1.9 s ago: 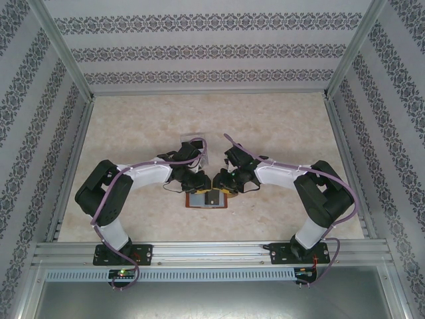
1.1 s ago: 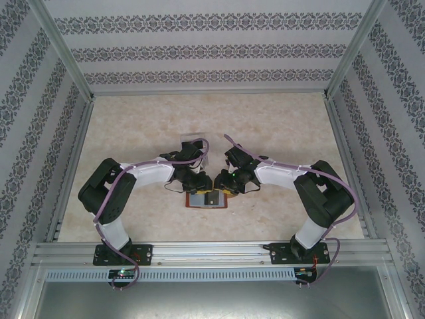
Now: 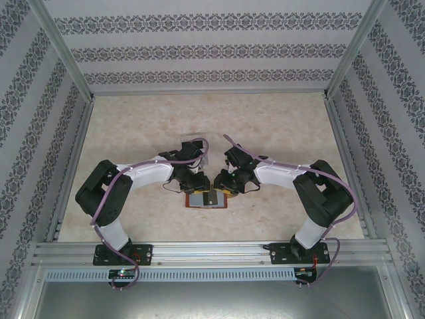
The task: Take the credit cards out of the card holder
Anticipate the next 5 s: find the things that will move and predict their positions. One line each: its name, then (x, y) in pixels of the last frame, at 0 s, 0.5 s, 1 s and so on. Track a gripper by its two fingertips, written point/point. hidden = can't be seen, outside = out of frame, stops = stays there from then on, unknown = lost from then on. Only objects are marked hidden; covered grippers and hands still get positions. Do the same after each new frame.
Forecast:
black credit card: (211, 195) (211, 195) (210, 194) (207, 194) (206, 195) (208, 195) (209, 195) (206, 195) (203, 195) (202, 194) (202, 192)
robot's left gripper: (205, 192)/(211, 191) (206, 193)/(211, 191) (207, 192)/(209, 191) (203, 191)/(205, 191) (202, 192)/(203, 191) (206, 191)/(207, 191) (206, 192)/(208, 191) (200, 192)/(201, 192) (198, 190)/(199, 190) (203, 192)/(205, 192) (203, 196)/(204, 196)

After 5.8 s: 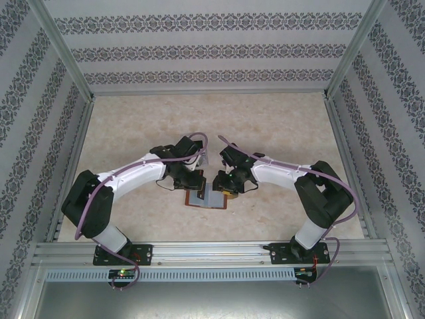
black credit card: (201, 188) (199, 172) (197, 155) (195, 138) (193, 139) (192, 140) (191, 142) (191, 141) (191, 141) (192, 144) (192, 145)
robot's left gripper: (202, 189)/(202, 189) (198, 172)/(198, 172) (198, 157)/(198, 157) (193, 138)/(193, 138) (192, 139)/(192, 139) (191, 139)/(191, 139) (191, 142)/(191, 142) (191, 137)/(191, 137) (191, 138)/(191, 138) (192, 144)/(192, 144) (192, 137)/(192, 142)
robot's right gripper: (216, 190)/(223, 192) (220, 186)/(227, 188) (223, 183)/(230, 185) (226, 181)/(233, 182) stops

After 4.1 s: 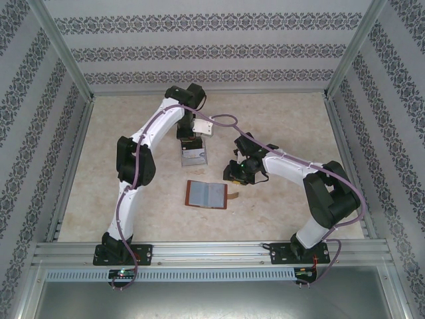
robot's left gripper: (191, 139)/(191, 139) (192, 144)/(192, 144) (192, 137)/(192, 142) (196, 131)/(197, 134) (194, 141)/(198, 143) (200, 157)/(204, 157) (210, 179)/(215, 179) (218, 192)/(223, 192) (220, 198)/(224, 198) (218, 198)/(222, 198) (213, 197)/(215, 198)
robot's right gripper: (226, 180)/(232, 182) (226, 180)/(233, 182) (226, 180)/(233, 182) (226, 179)/(233, 181) (224, 180)/(230, 182) (222, 182)/(229, 184) (226, 184)/(232, 187) (233, 183)/(239, 185) (235, 184)/(241, 186) (235, 184)/(241, 187) (228, 185)/(233, 187)

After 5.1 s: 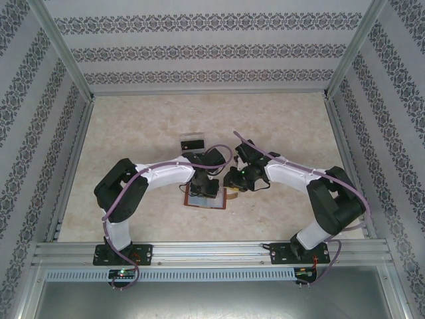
robot's left gripper: (212, 197)/(215, 198) (209, 200)/(210, 200) (207, 199)/(208, 199) (199, 191)/(200, 191) (190, 194)/(191, 194) (194, 196)/(198, 195) (197, 205)/(202, 204) (198, 205)/(201, 204) (198, 205)/(201, 204) (198, 205)/(201, 204) (196, 195)/(202, 194)
robot's right gripper: (225, 186)/(230, 188) (214, 191)/(218, 192) (210, 189)/(217, 192) (209, 187)/(216, 190) (206, 188)/(213, 191) (200, 188)/(206, 191) (200, 188)/(205, 190) (201, 187)/(208, 190) stops

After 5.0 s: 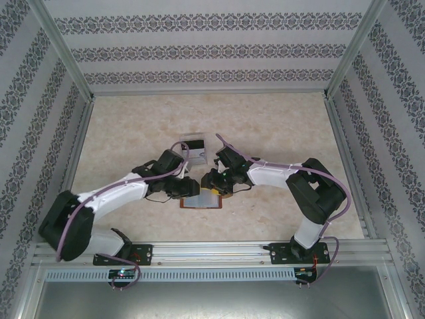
robot's left gripper: (196, 195)/(201, 193) (181, 179)/(186, 178) (174, 175)/(180, 173) (175, 167)/(182, 166) (175, 162)/(182, 161) (180, 168)/(185, 167) (198, 190)/(201, 188) (205, 192)/(208, 191) stops
robot's right gripper: (202, 188)/(209, 191) (192, 186)/(199, 189) (184, 189)/(193, 193) (180, 190)/(191, 193) (179, 187)/(191, 189) (192, 178)/(203, 180) (208, 188)/(214, 190) (209, 191)/(216, 193) (210, 191)/(216, 193) stops

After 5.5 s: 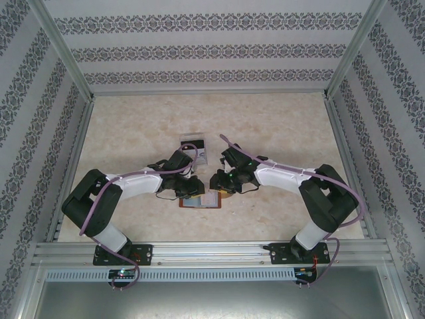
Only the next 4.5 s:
pale pink credit card: (208, 194) (208, 194) (208, 194) (208, 194) (208, 194) (208, 194) (208, 194) (204, 193) (198, 192) (197, 193)
robot's left gripper: (203, 195)/(206, 193) (203, 195)/(206, 193) (203, 195)/(206, 194) (202, 196)/(206, 195) (202, 195)/(205, 194) (201, 196)/(205, 195) (203, 196)/(206, 195) (202, 194)/(202, 194) (195, 190)/(195, 190) (196, 195)/(198, 195)

